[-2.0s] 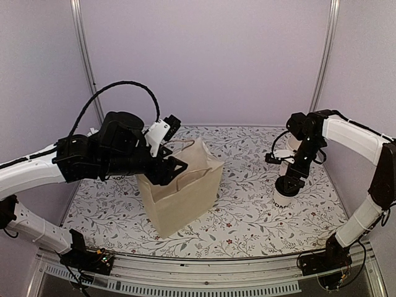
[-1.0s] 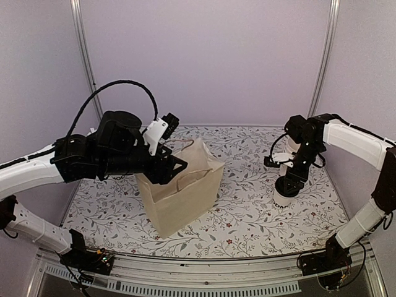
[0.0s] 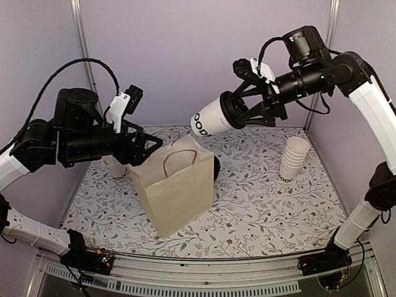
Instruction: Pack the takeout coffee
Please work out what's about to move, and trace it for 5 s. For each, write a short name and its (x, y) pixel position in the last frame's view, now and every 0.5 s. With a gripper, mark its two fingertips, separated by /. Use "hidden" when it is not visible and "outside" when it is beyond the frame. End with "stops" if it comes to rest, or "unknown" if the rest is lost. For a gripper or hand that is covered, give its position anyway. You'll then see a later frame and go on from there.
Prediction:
paper bag with handles: (174, 186) (177, 188) (180, 190) (186, 201) (185, 208) (179, 206) (173, 200) (177, 203) (180, 210) (184, 217) (186, 216)
white coffee cup with black lid: (218, 115) (209, 136) (202, 158) (207, 188) (205, 203) (198, 202) hidden hidden hidden hidden hidden
brown cardboard cup carrier: hidden hidden hidden hidden (181, 212) (175, 213) (170, 212) (172, 214) (174, 215) (176, 216) (178, 214)
robot's left gripper: (142, 130)/(161, 142) (126, 143)/(146, 155) (139, 137)/(156, 147) (138, 131)/(156, 137) (161, 155)/(174, 159) (170, 164)/(181, 167) (185, 163)/(194, 167) (169, 156)/(181, 160) (163, 186)/(175, 190) (174, 190)/(184, 193) (180, 183)/(189, 186)
robot's right gripper: (238, 120)/(235, 96) (219, 139)/(216, 116) (213, 163)/(207, 139) (222, 197)/(212, 172) (223, 212)/(209, 188) (208, 202)/(195, 174) (200, 199)/(188, 172) (199, 212)/(186, 187) (204, 220)/(191, 197) (204, 216)/(190, 194) (213, 219)/(200, 199)

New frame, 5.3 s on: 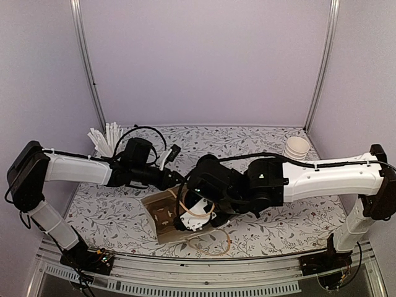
paper bag with handles: (187, 214) (191, 217) (195, 218) (197, 213) (197, 210) (194, 206) (192, 210) (191, 214) (187, 215) (186, 212) (185, 210)
brown cardboard cup carrier: (179, 212) (179, 213) (182, 214) (185, 214) (186, 214) (186, 214) (187, 220) (188, 225) hidden hidden hidden
robot's left gripper: (182, 181)/(190, 185) (185, 183)/(193, 188) (189, 185)/(195, 190) (189, 184)/(196, 190) (190, 185)/(196, 190) (178, 177)/(186, 181) (171, 169)/(181, 173) (166, 165)/(175, 169) (157, 162)/(167, 167) (152, 161)/(162, 167) (146, 158)/(157, 164)
robot's right gripper: (207, 210)/(195, 190) (212, 212)/(199, 192) (217, 214)/(204, 194) (217, 209)/(205, 189) (217, 211)/(205, 192) (213, 211)/(201, 192) (213, 218)/(199, 199) (216, 223)/(201, 205) (212, 223)/(197, 206) (209, 222)/(196, 206) (206, 222)/(194, 206)

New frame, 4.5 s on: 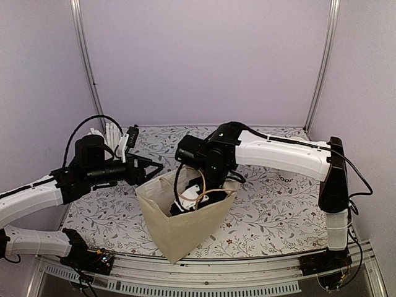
paper bag with handles: (186, 212) (185, 210) (183, 212) (182, 213) (181, 212) (182, 209) (186, 212) (187, 213) (179, 197) (166, 185) (165, 203)
white coffee cup with black lid: hidden hidden hidden hidden hidden hidden hidden hidden hidden (181, 192) (178, 205)
brown cardboard cup carrier: hidden hidden hidden hidden hidden hidden hidden hidden hidden (164, 191) (160, 210)
robot's left gripper: (152, 162)/(162, 166) (145, 158)/(156, 164) (140, 161)/(149, 168) (138, 167)/(146, 174) (148, 175)/(157, 183) (147, 167)/(157, 179) (140, 161)/(149, 174) (161, 160)/(167, 170) (174, 151)/(174, 151) (173, 151)/(174, 153) (164, 171)/(170, 184)
robot's right gripper: (209, 222)/(195, 206) (206, 222)/(194, 206) (204, 223)/(194, 206) (202, 224)/(193, 206) (201, 222)/(192, 202) (194, 218)/(184, 191) (196, 212)/(184, 181) (194, 206)/(181, 173) (215, 173)/(203, 132) (238, 144)/(237, 111) (239, 145)/(239, 113)

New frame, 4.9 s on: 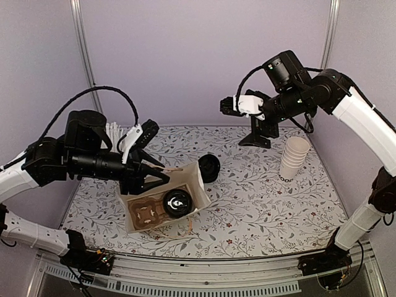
paper bag with handles: (163, 199) (176, 231) (172, 222) (161, 192) (152, 182) stops
white coffee cup with black lid: (178, 202) (184, 220) (181, 212) (176, 199) hidden hidden hidden hidden hidden hidden hidden
brown cardboard cup carrier: (160, 209) (165, 221) (163, 216) (158, 207) hidden hidden hidden hidden hidden hidden hidden
robot's left gripper: (164, 168)/(169, 179) (171, 191)/(180, 208) (158, 166)/(174, 185) (138, 137)/(158, 151) (123, 123)/(144, 134) (78, 124)/(95, 122) (101, 140)/(110, 137) (106, 143)/(115, 141) (110, 141)/(116, 140) stops
robot's right gripper: (240, 144)/(239, 112) (239, 151)/(237, 120) (239, 153)/(237, 122) (236, 155)/(233, 124) (230, 159)/(226, 128) (231, 149)/(232, 124) (229, 149)/(230, 126) stops

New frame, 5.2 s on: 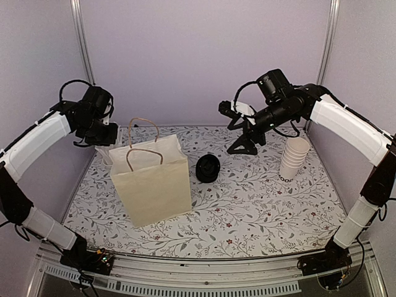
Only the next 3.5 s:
white wrapped straw: (105, 151) (102, 145) (95, 127) (99, 100) (124, 106) (149, 143) hidden hidden
robot's left gripper: (111, 141)/(111, 141) (99, 123)/(99, 123) (80, 105)/(80, 105) (70, 79)/(70, 79) (91, 80)/(91, 80) (128, 121)/(128, 121) (164, 145)/(167, 145) (150, 107)/(163, 112)

